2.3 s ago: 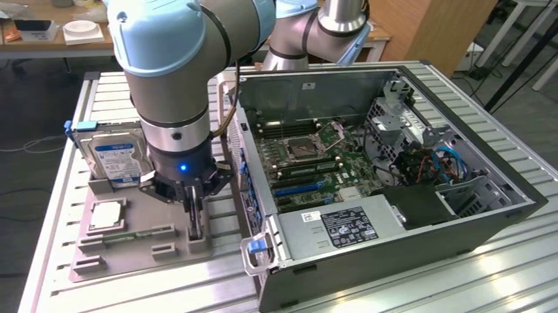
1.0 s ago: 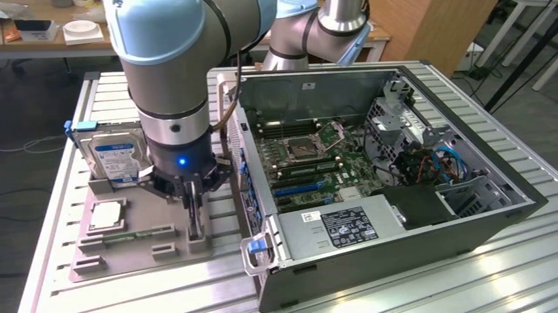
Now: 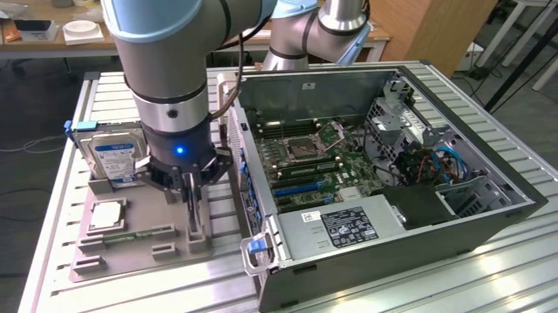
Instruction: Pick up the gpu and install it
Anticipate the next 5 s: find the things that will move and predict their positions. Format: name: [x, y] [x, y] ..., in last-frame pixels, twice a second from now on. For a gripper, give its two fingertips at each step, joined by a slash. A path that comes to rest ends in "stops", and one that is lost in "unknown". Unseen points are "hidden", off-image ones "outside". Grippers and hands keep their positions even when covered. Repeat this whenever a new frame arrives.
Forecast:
graphics card: [192, 192] [191, 188] [190, 183] [189, 177] [188, 171] [187, 165] [186, 159] [185, 153] [185, 147] [184, 141] [183, 135]
gripper: [198, 197]/[187, 199] [197, 193]/[187, 195] [197, 188]/[186, 190] [196, 183]/[185, 185] [195, 179]/[184, 180] [194, 173]/[183, 175] [193, 168]/[182, 170] [193, 163]/[180, 165] [192, 158]/[179, 159] [191, 152]/[178, 153] [190, 145]/[177, 147]

